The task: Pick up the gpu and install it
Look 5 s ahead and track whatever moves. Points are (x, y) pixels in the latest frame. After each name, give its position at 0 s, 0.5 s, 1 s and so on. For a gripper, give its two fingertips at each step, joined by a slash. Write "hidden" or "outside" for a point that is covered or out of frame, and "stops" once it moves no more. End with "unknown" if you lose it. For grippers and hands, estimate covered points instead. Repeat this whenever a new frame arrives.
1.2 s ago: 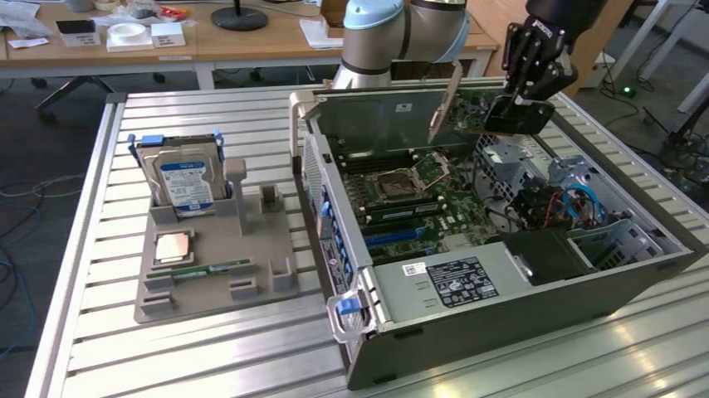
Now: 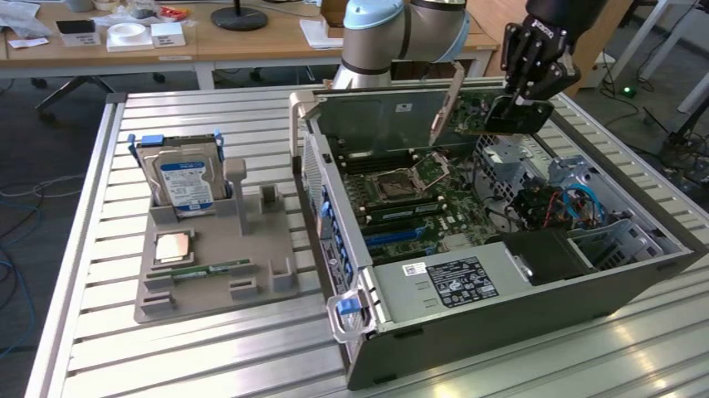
graphics card: (492, 109) (489, 110) (487, 111) (486, 113) (486, 114) (486, 114) (486, 115) (486, 116) (485, 117) (484, 119) (482, 123)

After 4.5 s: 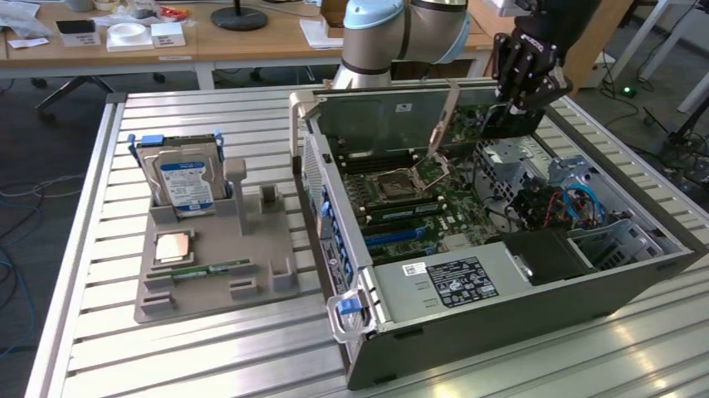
graphics card: (484, 119) (482, 123) (477, 126) (469, 129) (464, 130) (462, 130) (462, 130) (461, 130) (459, 132) (458, 135) (454, 140)
black two-finger gripper: (512, 117)/(506, 112) (509, 120)/(503, 114) (503, 123)/(498, 117) (495, 126)/(490, 121) (491, 127)/(485, 122) (489, 127)/(483, 122) (488, 127)/(483, 122) (487, 127)/(482, 122) (485, 128)/(480, 123) (483, 132)/(477, 126) (480, 136)/(474, 131)

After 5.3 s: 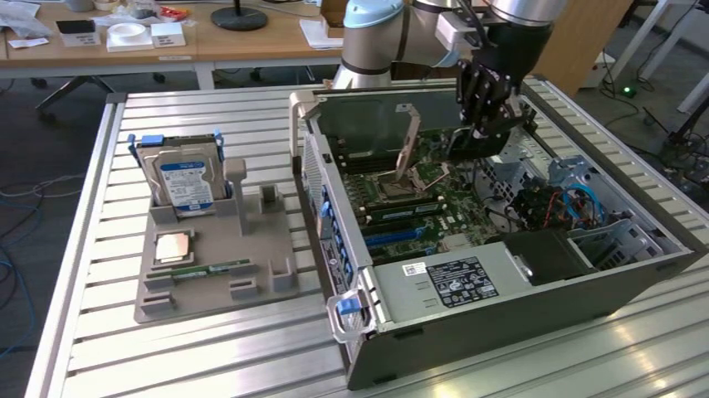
graphics card: (452, 143) (450, 145) (450, 145) (450, 148) (449, 150) (449, 152) (448, 154) stops
black two-finger gripper: (477, 139)/(472, 134) (475, 142)/(470, 136) (475, 142)/(470, 136) (475, 144)/(469, 138) (474, 146)/(468, 140) (473, 147)/(467, 142) (472, 149)/(467, 144) stops

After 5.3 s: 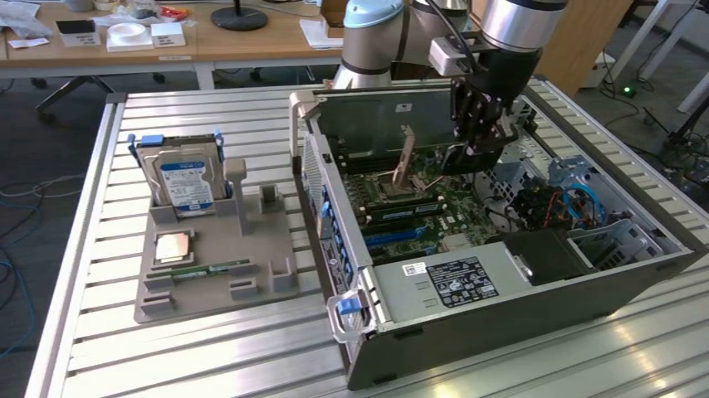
graphics card: (445, 159) (445, 159) (443, 161) (440, 163) (438, 165) (434, 169) (433, 174) (433, 179) (432, 183) (429, 186) (427, 189)
black two-finger gripper: (470, 155)/(464, 149) (470, 156)/(464, 150) (467, 157)/(462, 151) (465, 159)/(459, 153) (461, 161)/(456, 155) (458, 165)/(452, 159) (456, 169)/(450, 164) (456, 174)/(450, 169) (455, 178)/(450, 173) (451, 181)/(446, 176) (448, 184)/(444, 179)

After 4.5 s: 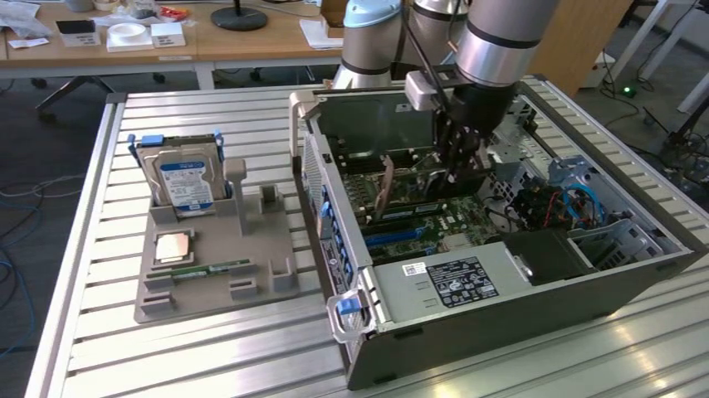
graphics card: (429, 186) (427, 189) (425, 191) (423, 192) (421, 192) (419, 193) (418, 196) (416, 198) (413, 200) stops
black two-finger gripper: (451, 181)/(446, 176) (448, 184)/(444, 179) (446, 186)/(441, 181) (444, 187)/(439, 182) (442, 188)/(437, 183) (440, 189)/(435, 184) (437, 193)/(433, 187) (435, 195)/(432, 189) (432, 197)/(429, 191) stops

